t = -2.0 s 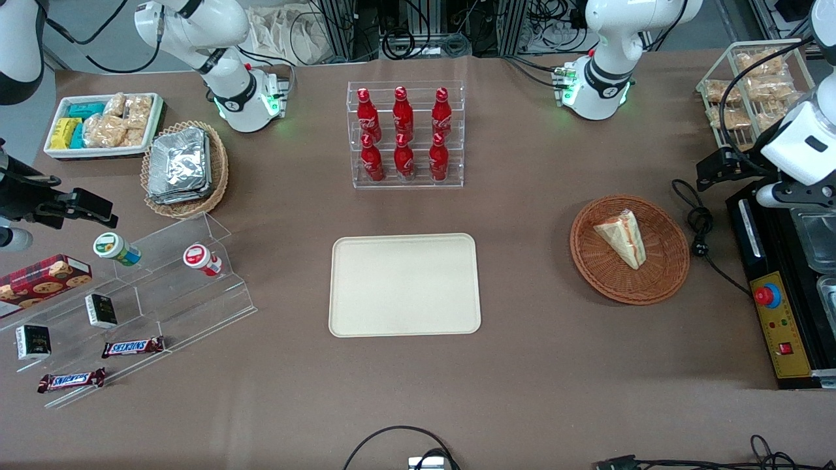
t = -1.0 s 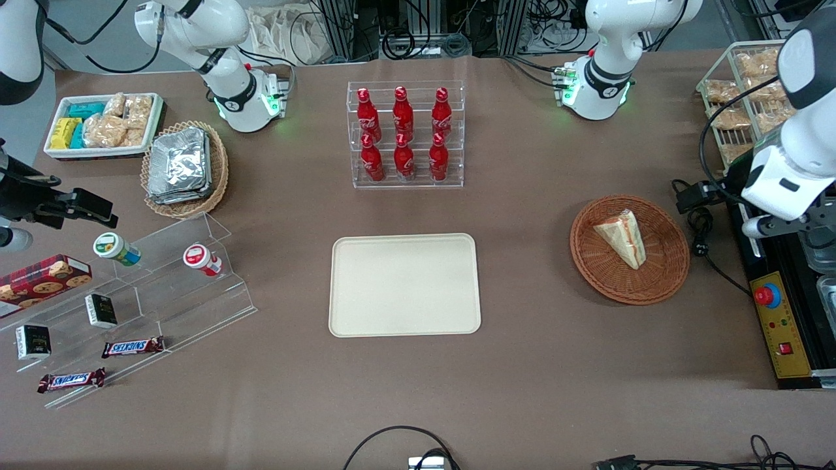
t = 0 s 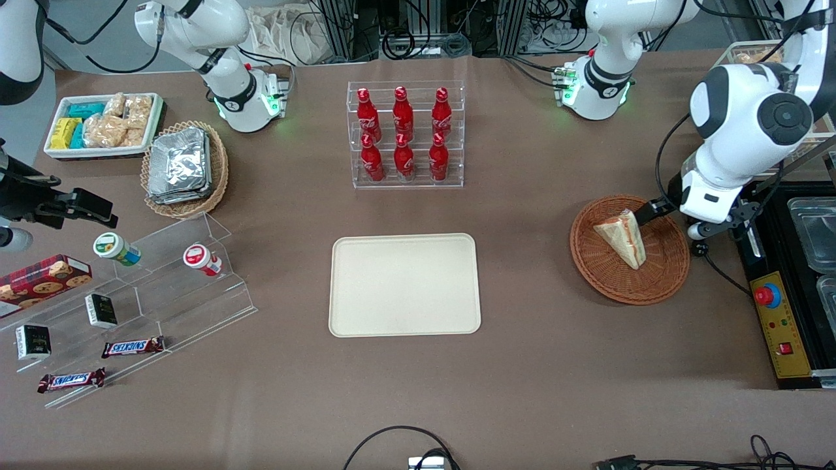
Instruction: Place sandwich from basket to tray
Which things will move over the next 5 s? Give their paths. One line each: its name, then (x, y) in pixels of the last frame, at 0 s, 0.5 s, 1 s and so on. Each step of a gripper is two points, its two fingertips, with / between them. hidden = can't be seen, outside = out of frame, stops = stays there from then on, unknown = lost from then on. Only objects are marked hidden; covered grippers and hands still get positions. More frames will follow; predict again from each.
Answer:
wrapped triangular sandwich: (623, 238) (623, 238) (623, 238) (623, 238) (623, 238) (623, 238) (620, 240) (616, 242) (609, 244) (598, 248) (550, 258)
gripper: (641, 222)/(676, 206) (631, 226)/(662, 210) (625, 231)/(654, 216) (621, 239)/(648, 223) (617, 243)/(642, 225) (612, 245)/(636, 227) (613, 243)/(626, 233) (609, 241)/(618, 235) (605, 236)/(618, 232) (591, 233)/(607, 231) (544, 239)/(559, 241)

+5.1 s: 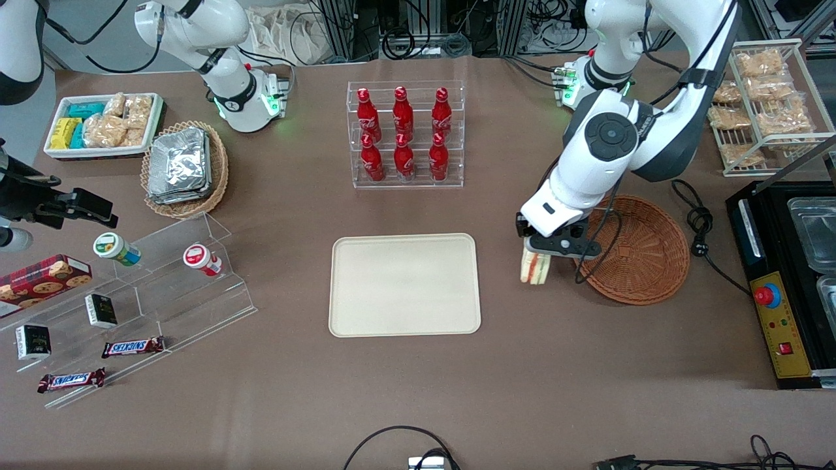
wrapped triangular sandwich: (536, 261) (510, 270) (475, 281) (459, 286) (454, 287) (444, 278) stops
gripper: (532, 242)/(546, 244) (506, 250)/(520, 252) (471, 259)/(484, 260) (455, 268)/(467, 268) (448, 270)/(460, 270) (440, 268)/(452, 268) (436, 268)/(455, 268) (426, 267)/(460, 267) (435, 275)/(470, 271) (450, 277)/(487, 270) (491, 288)/(533, 275)

